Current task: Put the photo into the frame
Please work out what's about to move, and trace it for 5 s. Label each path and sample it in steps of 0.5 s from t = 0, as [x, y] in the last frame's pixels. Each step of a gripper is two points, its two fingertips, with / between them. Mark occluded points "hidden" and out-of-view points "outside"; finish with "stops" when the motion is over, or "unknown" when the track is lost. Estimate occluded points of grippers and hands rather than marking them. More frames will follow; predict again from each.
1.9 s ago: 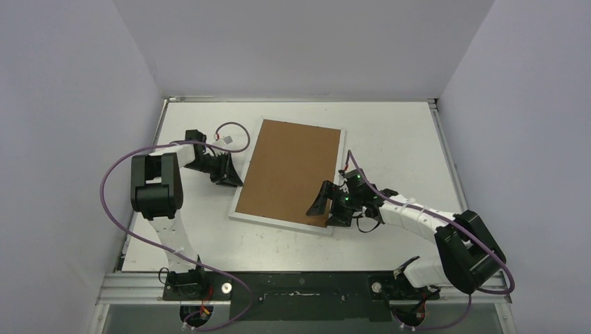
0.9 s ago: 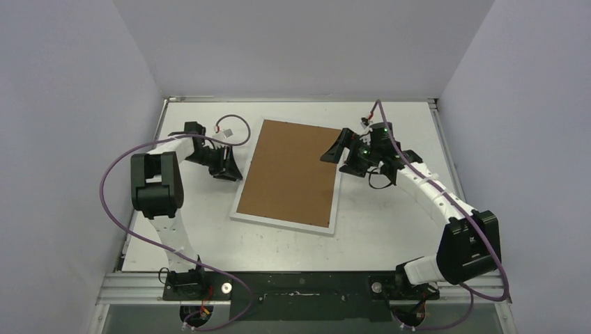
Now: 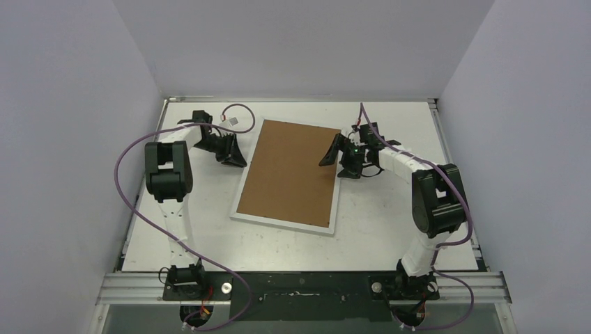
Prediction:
robot's right gripper: [321, 164]/[338, 174] [321, 163]/[338, 173] [320, 163]/[336, 172] [319, 163]/[335, 172] [317, 164]/[335, 172] [316, 165]/[335, 173] [307, 166]/[325, 173] [319, 162]/[336, 171] [325, 176]/[342, 187] [315, 204]/[333, 214] [327, 133]/[343, 144]

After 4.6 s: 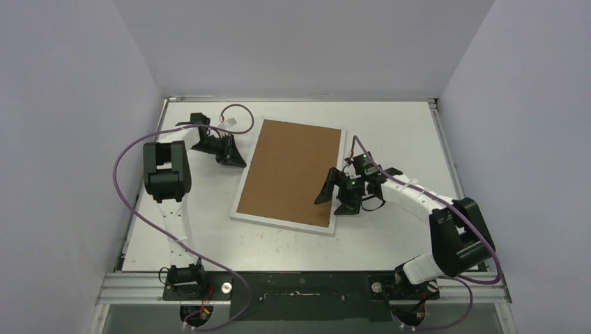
white picture frame with brown backing: [292, 174] [292, 174] [292, 174] [292, 177] [290, 193] [290, 202] stops
robot's left gripper: [246, 166]/[246, 165] [240, 162]/[245, 159] [244, 138]/[250, 135] [256, 142]/[258, 140] [254, 155]/[257, 155] [254, 165]/[257, 164] stops
robot's right gripper: [316, 201]/[334, 211] [328, 131]/[344, 141] [330, 125]/[344, 135] [338, 119]/[353, 130] [331, 149]/[346, 160] [342, 155]/[358, 167] [330, 155]/[344, 166] [331, 157]/[345, 169] [331, 157]/[345, 169] [329, 157]/[343, 169] [326, 155]/[340, 167]

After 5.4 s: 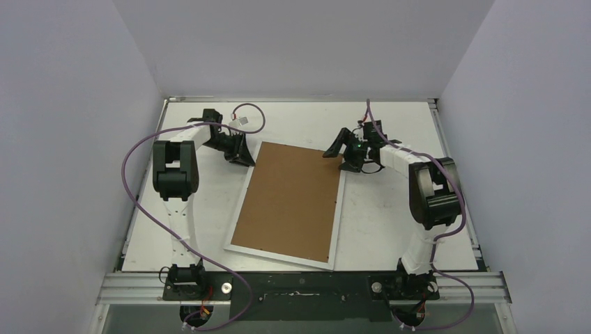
white picture frame with brown backing: [290, 203] [290, 202] [290, 202] [290, 202] [290, 202] [290, 201] [290, 195] [287, 191] stops
robot's left gripper: [252, 165]/[255, 164] [251, 165]/[254, 165] [247, 165]/[253, 164] [233, 199]/[240, 200] [230, 216]/[236, 231] [239, 235]/[237, 259] [228, 207]/[231, 230] [206, 178]/[214, 197] [210, 149]/[224, 163] [208, 179]/[217, 181] [220, 185]/[224, 185]
robot's right gripper: [323, 156]/[338, 167] [313, 156]/[329, 165] [320, 123]/[338, 131] [321, 127]/[341, 131] [321, 136]/[341, 140] [318, 137]/[338, 142] [320, 140]/[339, 145] [336, 172]/[356, 179] [336, 198]/[356, 207] [341, 175]/[359, 186] [339, 179]/[356, 190]

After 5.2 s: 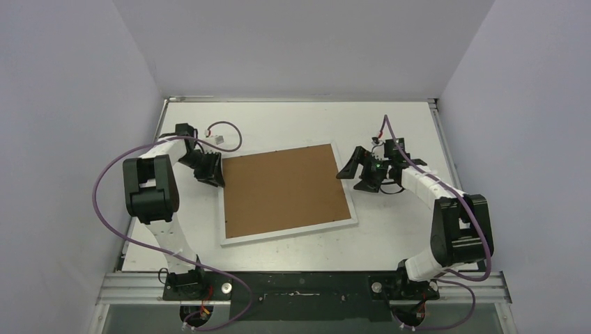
robot's right gripper: [338, 177]/[354, 187] [330, 182]/[346, 192] [330, 184]/[345, 193] [328, 185]/[344, 194] [327, 186]/[344, 194] [326, 187]/[344, 194] [325, 188]/[344, 194] [324, 189]/[343, 195] [322, 191]/[342, 195] [330, 161]/[347, 168] [326, 161]/[343, 169]

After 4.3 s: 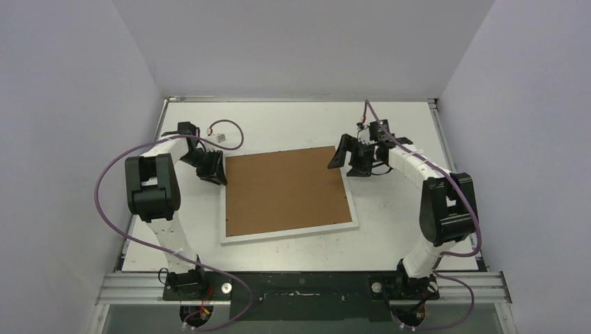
robot's left gripper: [223, 183]/[226, 183] [224, 182]/[228, 182] [224, 182]/[228, 182] [224, 182]/[228, 182] [224, 182]/[228, 182] [224, 182]/[228, 182] [224, 181]/[227, 181] [224, 180]/[228, 180] [222, 164]/[229, 165] [226, 212]/[232, 219] [230, 223]/[233, 236]
robot's right gripper: [329, 167]/[346, 174] [327, 163]/[344, 171] [326, 158]/[342, 166] [326, 158]/[341, 166] [323, 158]/[340, 165] [322, 158]/[339, 165] [320, 159]/[336, 166] [315, 162]/[336, 166] [317, 115]/[337, 120] [319, 133]/[338, 139] [319, 134]/[338, 140]

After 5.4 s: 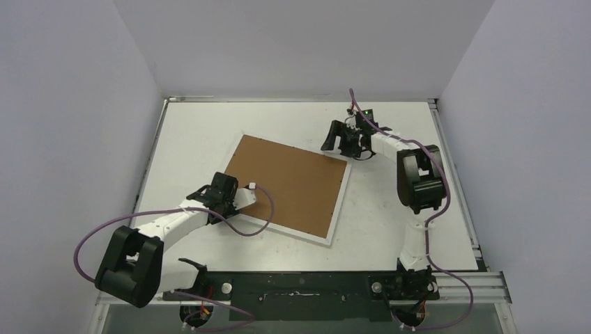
robot's left gripper: [210, 201]/[215, 213] [213, 157]/[219, 167] [221, 136]/[230, 143] [224, 172]/[232, 172] [233, 183]/[237, 182] stops
robot's right gripper: [322, 149]/[340, 154] [327, 191]/[346, 197] [323, 201]/[341, 208] [327, 186]/[345, 194] [322, 189]/[339, 197] [318, 190]/[335, 198] [317, 190]/[333, 198] [312, 193]/[328, 199] [315, 176]/[332, 183] [316, 164]/[332, 172] [314, 160]/[330, 168]

